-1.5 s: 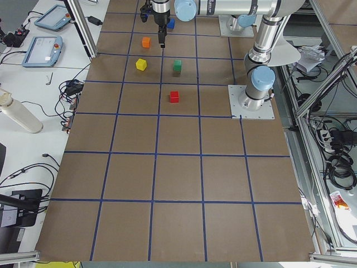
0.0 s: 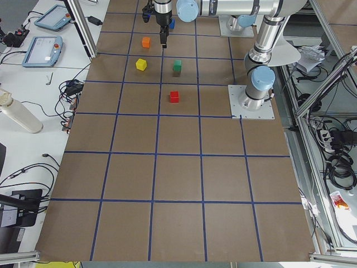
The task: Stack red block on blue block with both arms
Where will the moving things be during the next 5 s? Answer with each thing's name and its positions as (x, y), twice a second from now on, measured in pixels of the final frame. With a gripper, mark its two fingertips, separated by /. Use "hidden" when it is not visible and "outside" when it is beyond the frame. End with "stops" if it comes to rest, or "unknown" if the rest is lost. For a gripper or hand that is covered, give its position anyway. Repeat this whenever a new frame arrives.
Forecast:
red block: (175, 97) (175, 97) (175, 97) (175, 97) (175, 97) (175, 97) (174, 96) (172, 91) (166, 66) (168, 58) (172, 52)
robot's left gripper: (165, 48)/(166, 37) (165, 47)/(167, 36) (165, 49)/(167, 37) (165, 56)/(167, 45) (167, 82)/(169, 71) (174, 99)/(174, 88) (176, 103)/(175, 92) (171, 96)/(171, 90) (165, 70)/(165, 64) (166, 49)/(166, 43) (172, 48)/(171, 42)

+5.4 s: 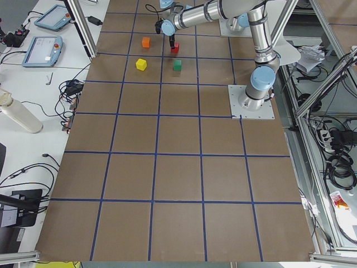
robot's left gripper: (172, 50)/(172, 43) (156, 45)/(155, 35) (124, 55)/(123, 42) (120, 56)/(118, 42) (126, 54)/(125, 41) (146, 48)/(144, 36) (160, 37)/(161, 26) (165, 39)/(167, 29) stops
robot's right gripper: outside (170, 0)/outside (171, 0)/outside (171, 0)/outside outside (172, 1)/outside (169, 9)/(172, 2) (166, 25)/(169, 17) (168, 42)/(171, 34) (172, 50)/(177, 42) (174, 51)/(177, 44)

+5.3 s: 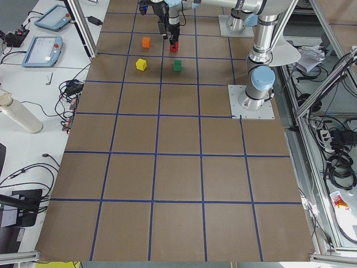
red block: (174, 46) (170, 29) (169, 14) (170, 12) (171, 13) (171, 14) (170, 15) stops
robot's right gripper: (173, 49)/(176, 45) (170, 33)/(172, 28) (168, 15)/(169, 11) (169, 14)/(170, 9) (170, 16)/(172, 12) (171, 16)/(172, 12) (169, 18)/(171, 14) stops

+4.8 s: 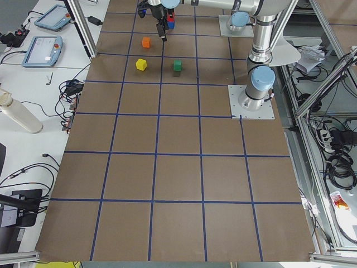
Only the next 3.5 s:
robot's right gripper: (170, 20)/(171, 15) (169, 20)/(171, 14) (166, 13)/(168, 6) (170, 2)/outside outside stops

